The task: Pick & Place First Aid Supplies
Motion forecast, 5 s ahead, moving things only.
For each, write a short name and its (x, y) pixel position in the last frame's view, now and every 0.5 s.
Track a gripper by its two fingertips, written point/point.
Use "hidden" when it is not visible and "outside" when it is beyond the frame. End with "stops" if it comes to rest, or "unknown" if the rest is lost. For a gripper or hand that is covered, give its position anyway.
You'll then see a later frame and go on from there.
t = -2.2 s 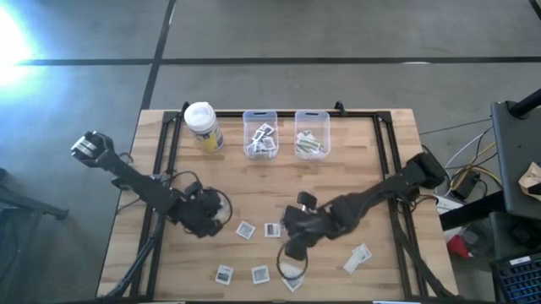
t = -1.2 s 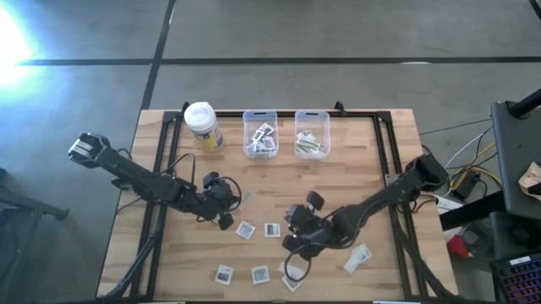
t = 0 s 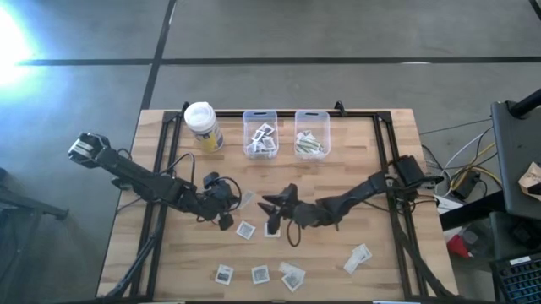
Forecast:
wrapped adhesive bandage: (244, 199) (244, 199) (250, 196) (255, 192) (269, 175) (293, 143) (306, 128) hidden hidden hidden (313, 138)
robot's right gripper: (259, 202)/(263, 197) (249, 200)/(253, 194) (248, 197)/(249, 195) (251, 196)/(251, 196) (270, 178)/(270, 178) (299, 136)/(299, 136) (313, 121)/(313, 121) (312, 127)/(312, 127) (310, 134)/(310, 134) (307, 131)/(312, 130) (310, 133)/(316, 130)

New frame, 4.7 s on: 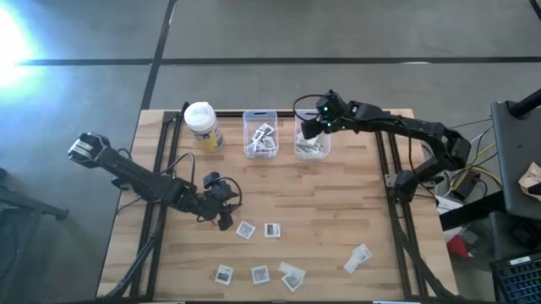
square white wipe packet: (245, 230) (245, 230) (245, 230) (245, 230) (245, 230) (245, 230) (246, 230) (246, 229) (248, 227) (247, 225) (251, 193)
robot's left gripper: (239, 195)/(241, 203) (238, 205)/(239, 214) (229, 232)/(227, 241) (233, 235)/(231, 245) (243, 236)/(240, 245) (237, 229)/(238, 238) (243, 230)/(241, 239) (243, 226)/(241, 235) (240, 226)/(239, 230) (242, 226)/(242, 226) (247, 195)/(247, 195)
robot's right gripper: (308, 128)/(314, 126) (309, 144)/(314, 140) (305, 169)/(308, 166) (302, 189)/(304, 186) (301, 190)/(303, 187) (301, 188)/(303, 186) (301, 188)/(303, 186) (301, 188)/(303, 186) (301, 189)/(302, 187) (301, 190)/(302, 187) (301, 202)/(302, 199)

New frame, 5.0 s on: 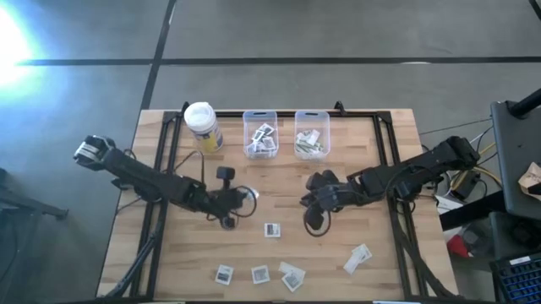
square white wipe packet: (251, 193) (254, 160) (258, 141) (261, 144) stops
robot's left gripper: (247, 195)/(247, 195) (252, 151)/(252, 151) (257, 136)/(257, 136) (257, 138)/(258, 139) (256, 134)/(258, 139) (254, 144)/(257, 151) (259, 180)/(260, 190) (253, 211)/(252, 221) stops
robot's right gripper: (301, 202)/(302, 199) (302, 211)/(303, 208) (302, 214)/(303, 211) (308, 218)/(310, 215) (313, 230)/(314, 227) (314, 242)/(315, 239) (329, 260)/(331, 258) (341, 278)/(342, 278) (349, 270)/(349, 270) (362, 275)/(362, 275) (361, 276)/(361, 276)

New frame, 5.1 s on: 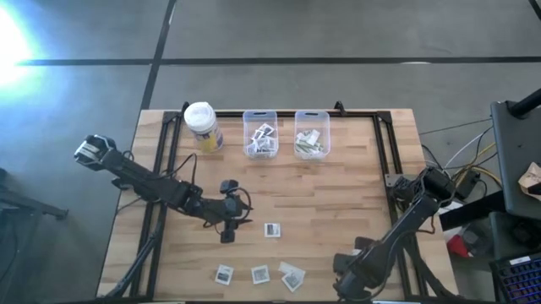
robot's left gripper: (252, 209)/(252, 219) (252, 209)/(252, 219) (252, 209)/(252, 219) (252, 209)/(252, 219) (252, 209)/(251, 219) (249, 209)/(249, 219) (248, 209)/(248, 219) (247, 211)/(247, 221) (243, 211)/(243, 221) (235, 207)/(235, 217) (233, 208)/(232, 218)
robot's right gripper: (360, 274)/(360, 274) (357, 274)/(357, 268) (351, 278)/(351, 267) (351, 273)/(350, 261) (352, 269)/(352, 258) (349, 263)/(351, 255) (348, 262)/(348, 259) (345, 257)/(345, 257) (326, 232)/(326, 232) (313, 183)/(313, 183) (318, 143)/(319, 143)

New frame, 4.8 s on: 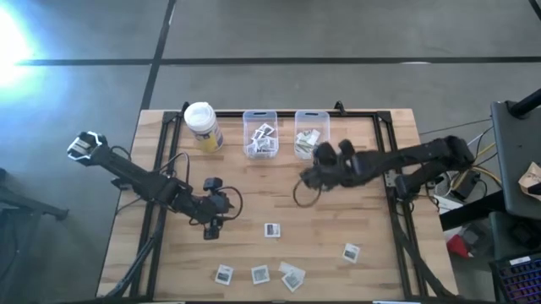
square white wipe packet: (224, 274) (224, 274) (224, 274) (224, 274) (224, 274) (224, 274) (224, 274) (224, 274) (224, 274) (223, 268) (232, 248)
robot's left gripper: (233, 207)/(233, 217) (232, 209)/(232, 219) (232, 210)/(232, 220) (230, 215)/(230, 225) (227, 223)/(226, 234) (226, 239)/(224, 250) (222, 262)/(219, 272) (216, 270)/(214, 280) (224, 276)/(220, 286) (226, 267)/(223, 276) (234, 238)/(233, 247)
robot's right gripper: (315, 157)/(315, 157) (319, 135)/(320, 135) (312, 134)/(312, 134) (311, 136)/(315, 134) (304, 140)/(310, 136) (299, 171)/(303, 166) (301, 197)/(303, 193) stops

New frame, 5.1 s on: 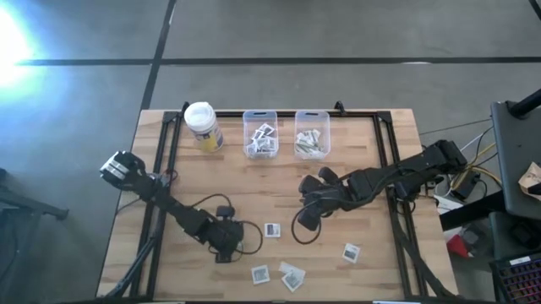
square white wipe packet: (235, 243) (235, 237) (236, 231) (236, 229) (236, 229) (237, 228) (239, 224) (238, 220) stops
robot's left gripper: (236, 233)/(236, 242) (239, 224)/(239, 233) (238, 230)/(237, 240) (233, 231)/(231, 241) (233, 229)/(231, 238) (234, 228)/(231, 237) (234, 224)/(233, 229) (235, 225)/(235, 225) (243, 226)/(243, 226) (239, 224)/(239, 224) (235, 217)/(235, 229)
robot's right gripper: (301, 200)/(303, 197) (301, 201)/(303, 197) (304, 211)/(305, 208) (305, 215)/(307, 211) (305, 215)/(306, 212) (304, 215)/(306, 212) (302, 216)/(303, 213) (301, 216)/(303, 214) (304, 223)/(305, 221) stops

